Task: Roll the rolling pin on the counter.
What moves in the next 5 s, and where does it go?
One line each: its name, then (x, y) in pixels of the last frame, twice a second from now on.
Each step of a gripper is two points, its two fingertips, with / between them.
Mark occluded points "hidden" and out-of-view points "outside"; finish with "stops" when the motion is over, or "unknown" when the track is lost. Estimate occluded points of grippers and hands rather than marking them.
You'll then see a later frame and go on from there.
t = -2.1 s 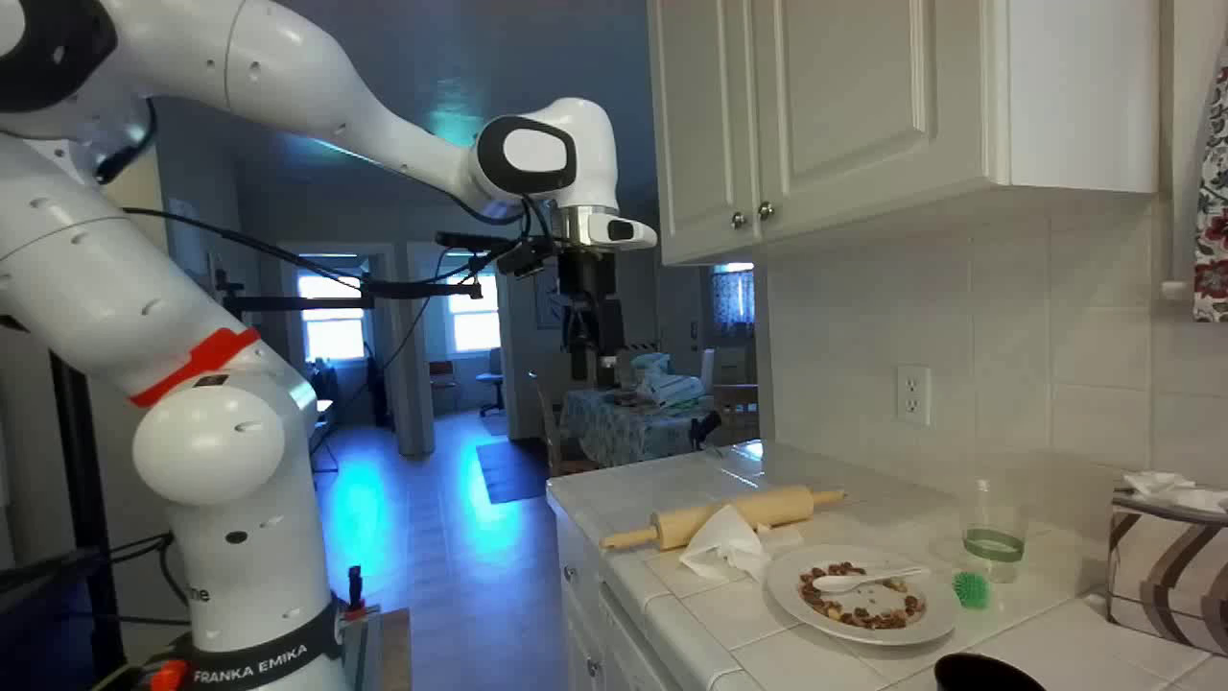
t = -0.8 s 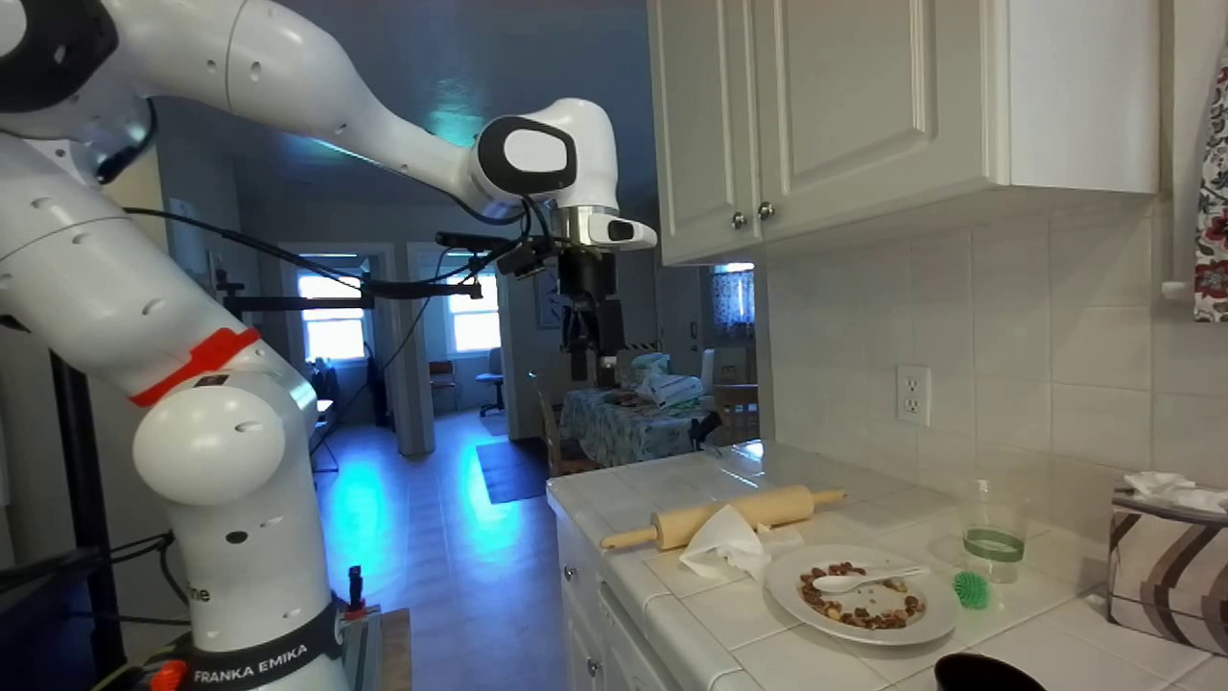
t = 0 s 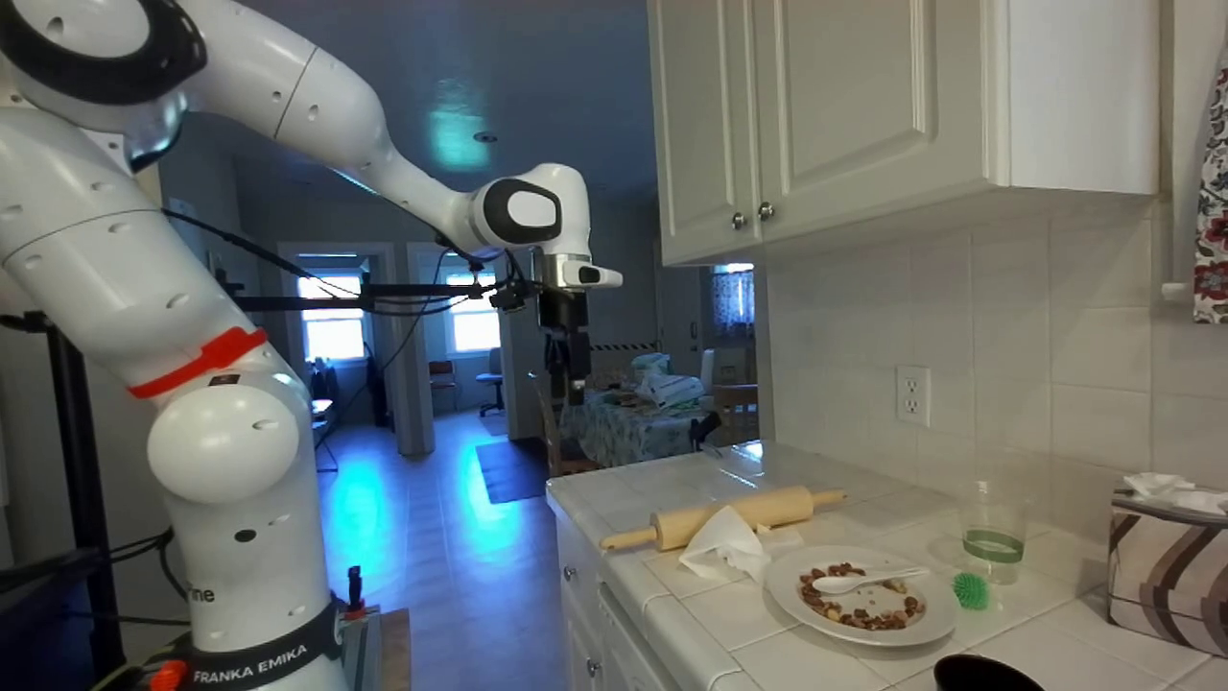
wooden rolling pin: (731, 516) (731, 516) (731, 516) (731, 516) (731, 516) (731, 516) (731, 516) (732, 516) (732, 515) (727, 508) (712, 498)
gripper: (579, 402)/(561, 396) (581, 409)/(563, 402) (582, 419)/(565, 411) (596, 471)/(578, 457) (608, 478)/(589, 463) (623, 515)/(602, 494) (630, 533)/(607, 511) (635, 542)/(619, 528) (633, 547)/(625, 541) (635, 541)/(627, 536) (633, 521)/(625, 516)

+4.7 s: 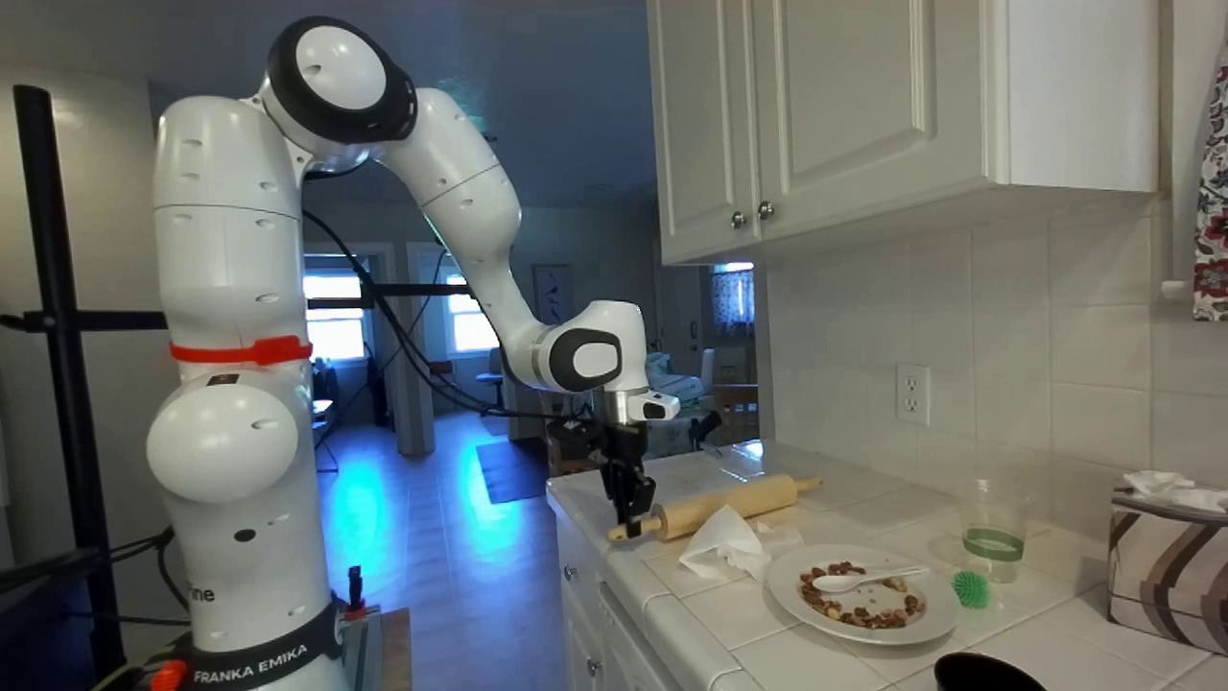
wooden rolling pin: (725, 505) (706, 494) (680, 483) (673, 478) (699, 484) (733, 496) (735, 507) (712, 499) (686, 489) (665, 482) (669, 483)
gripper: (635, 534)/(627, 528) (630, 521)/(621, 516) (619, 509)/(609, 506) (609, 502)/(600, 499) (633, 511)/(624, 507) (640, 519)/(635, 513) (629, 529)/(625, 521) (621, 524)/(616, 517) (609, 517)/(601, 512) stops

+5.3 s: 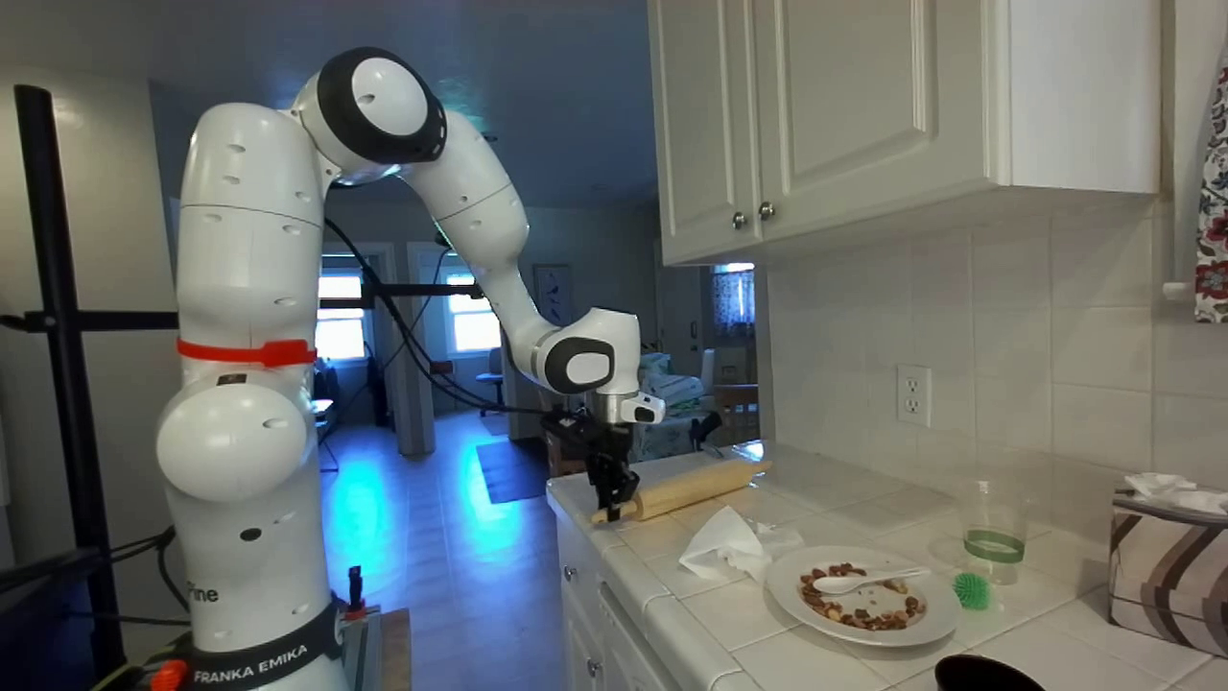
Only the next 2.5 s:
wooden rolling pin: (691, 489) (724, 501) (741, 509) (750, 507) stops
gripper: (614, 517)/(606, 511) (624, 523)/(620, 515) (635, 528)/(631, 519) (654, 531)/(647, 524) (662, 533)/(653, 525) (635, 486)/(615, 466)

